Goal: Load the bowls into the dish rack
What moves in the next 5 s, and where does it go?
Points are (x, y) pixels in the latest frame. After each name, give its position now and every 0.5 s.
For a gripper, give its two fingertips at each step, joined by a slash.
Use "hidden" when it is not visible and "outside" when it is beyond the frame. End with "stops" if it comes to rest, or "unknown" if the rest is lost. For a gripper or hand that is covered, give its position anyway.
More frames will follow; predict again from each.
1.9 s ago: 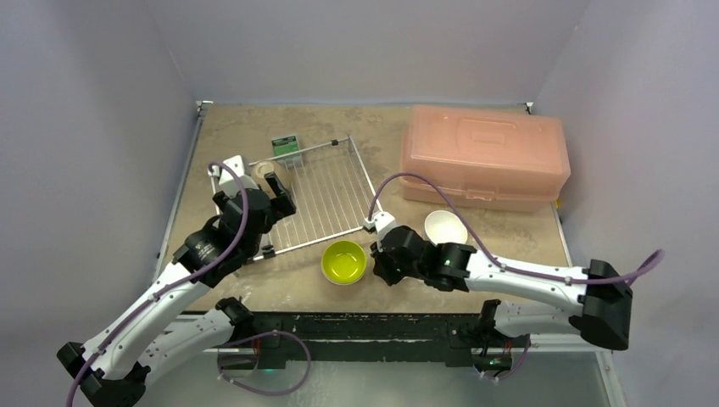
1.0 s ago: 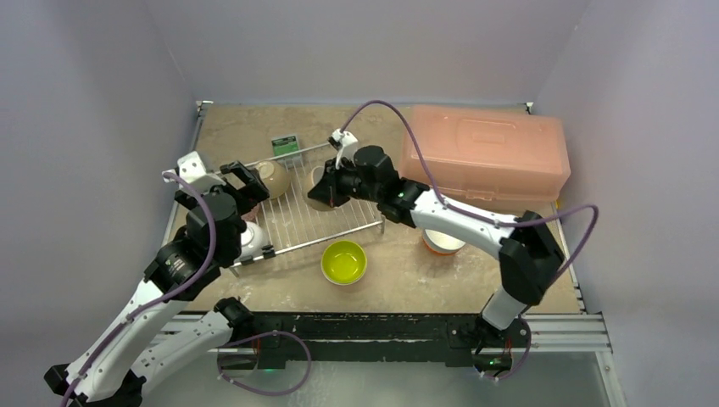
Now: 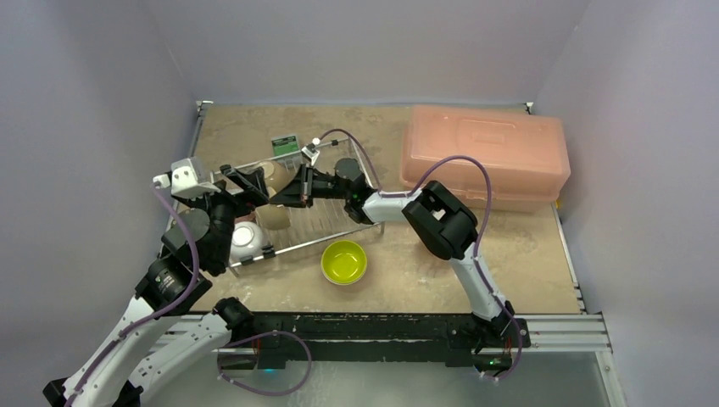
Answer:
tan bowl: (275, 209) (284, 208) (284, 209) (289, 204) (295, 204) (301, 209) (300, 211) (291, 226) (290, 226) (284, 221) (277, 214)
robot's left gripper: (229, 177)/(262, 168) (232, 178)/(265, 168) (233, 178)/(265, 168) (233, 178)/(266, 168) (231, 180)/(264, 169) (232, 182)/(264, 171) (233, 183)/(265, 171) (233, 183)/(266, 171) (233, 183)/(266, 171) (216, 184)/(250, 168) (216, 184)/(250, 168)
robot's right gripper: (270, 201)/(270, 201) (283, 200)/(283, 200) (286, 200)/(286, 201) (291, 191)/(294, 195) (303, 183)/(311, 187) (314, 190)/(323, 191) (306, 189)/(311, 189) (291, 198)/(300, 198) (299, 200)/(319, 192) (294, 235)/(311, 223) (284, 224)/(296, 215)

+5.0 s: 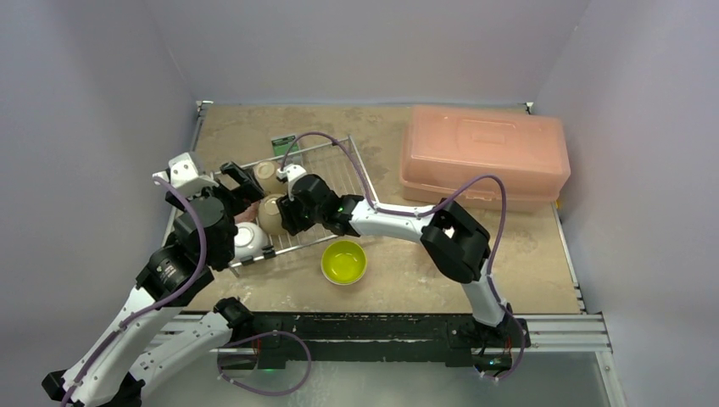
pale grey-white bowl: hidden hidden (445, 233) (445, 233) (445, 233) (444, 233) (442, 229) (428, 204) (372, 186) (325, 201) (309, 206)
robot's left gripper: (216, 183)/(251, 168) (217, 183)/(252, 168) (227, 182)/(262, 169) (270, 189)/(300, 185) (295, 216)/(328, 214) (299, 203)/(330, 201) (296, 198)/(328, 194) (285, 195)/(317, 189) (253, 182)/(287, 172) (247, 181)/(283, 172) (247, 180)/(283, 171)
robot's right gripper: (282, 223)/(295, 215) (276, 221)/(290, 212) (281, 206)/(300, 195) (349, 201)/(371, 196) (409, 215)/(437, 215) (418, 227)/(429, 226) (423, 228)/(423, 228) (412, 193)/(412, 193) (353, 180)/(353, 180) (314, 193)/(314, 193) (303, 194)/(303, 194)

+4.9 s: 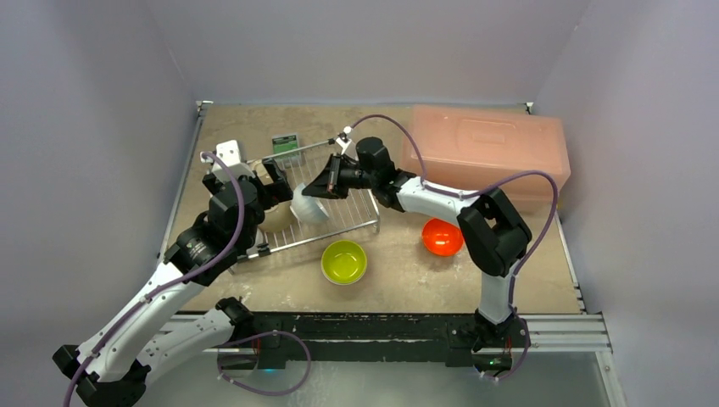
pale grey-white bowl: (309, 205) (308, 217) (314, 210) (319, 208) (329, 207) (341, 208) (346, 208) (346, 208) (331, 213) (319, 219) (312, 221)
robot's right gripper: (303, 192)/(303, 192) (306, 203)/(306, 203) (316, 191)/(318, 195) (322, 186)/(327, 191) (334, 183)/(342, 187) (338, 177)/(350, 182) (333, 186)/(354, 188) (334, 193)/(360, 191) (318, 202)/(340, 194) (306, 211)/(324, 200) (296, 221)/(317, 203)

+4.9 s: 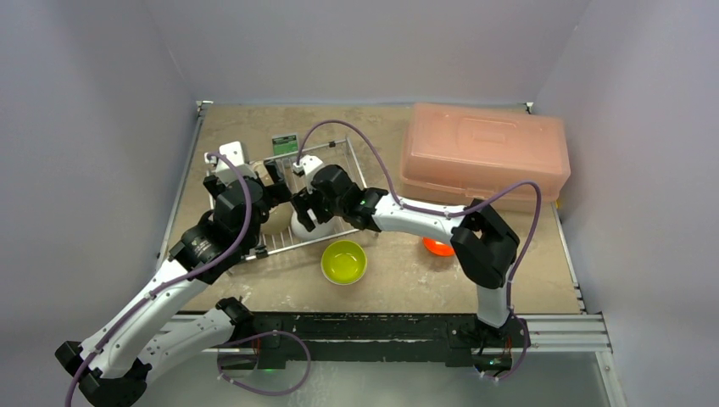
orange bowl: (443, 237) (443, 237) (443, 237) (443, 237) (443, 237) (442, 237) (433, 227) (388, 184) (316, 154) (300, 161) (290, 169)
robot's left gripper: (245, 183)/(281, 174) (242, 182)/(279, 173) (251, 187)/(286, 177) (278, 195)/(309, 191) (294, 175)/(326, 174) (281, 159)/(315, 156) (277, 161)/(311, 158) (242, 168)/(277, 158) (230, 175)/(267, 163) stops
robot's right gripper: (297, 220)/(317, 203) (294, 221)/(319, 203) (332, 203)/(357, 196) (407, 217)/(434, 216) (415, 237)/(434, 237) (417, 236)/(421, 236) (412, 227)/(412, 227) (366, 174)/(366, 174) (301, 152)/(301, 152) (287, 159)/(287, 159) (290, 161)/(290, 161)

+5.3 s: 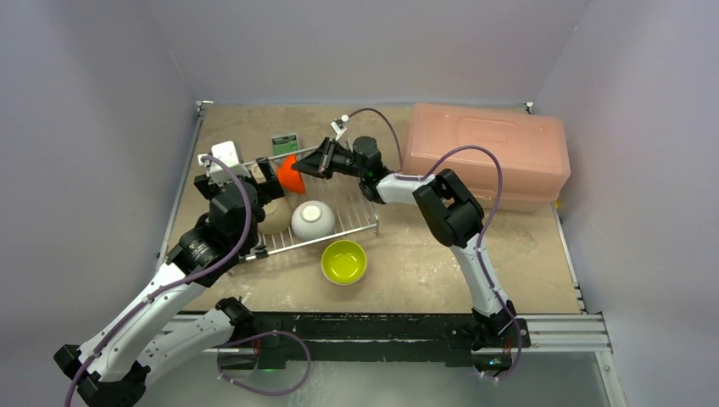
orange bowl: (290, 175) (297, 175) (306, 174) (318, 176) (321, 179) (319, 181) (311, 186) (307, 188) stops
robot's left gripper: (233, 179)/(270, 168) (234, 179)/(271, 169) (235, 179)/(272, 169) (235, 179)/(272, 169) (236, 179)/(273, 169) (236, 179)/(273, 169) (237, 179)/(274, 169) (237, 179)/(274, 169) (237, 179)/(274, 169) (258, 184)/(292, 179) (296, 196)/(326, 197)
robot's right gripper: (292, 166)/(292, 166) (304, 164)/(305, 166) (315, 157)/(319, 159) (320, 152)/(328, 154) (316, 160)/(335, 160) (304, 162)/(319, 162) (298, 167)/(311, 166) (289, 168)/(301, 168) (284, 168)/(299, 167) (323, 150)/(343, 149) (357, 203)/(376, 200)

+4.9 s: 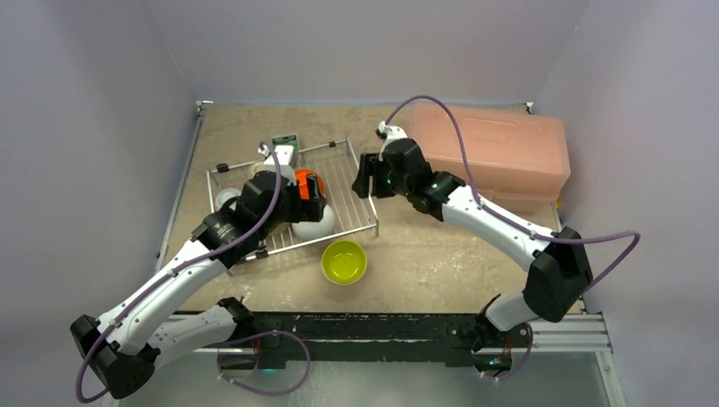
lime green bowl: (344, 262) (344, 262) (345, 262) (350, 261) (352, 259) (356, 257) (360, 248) (363, 237) (369, 221) (367, 197) (368, 197)
white bowl: hidden hidden hidden (350, 265) (351, 265) (354, 262) (360, 257) stops
robot's left gripper: (294, 197)/(325, 200) (293, 184)/(323, 181) (292, 182)/(321, 178) (290, 182)/(320, 178) (315, 210)/(339, 210) (334, 237)/(346, 239) (344, 246)/(345, 246) (351, 233)/(351, 233) (358, 219)/(358, 219) (360, 195)/(360, 195) (361, 195)/(361, 195)
robot's right gripper: (353, 186)/(373, 184) (357, 238)/(368, 234) (363, 254)/(371, 251) (369, 254)/(369, 254) (370, 253)/(371, 253) (374, 254)/(375, 253) (376, 247)/(377, 247) (366, 236)/(388, 235) (368, 219)/(390, 222) (364, 205)/(374, 211) (371, 202)/(378, 205)

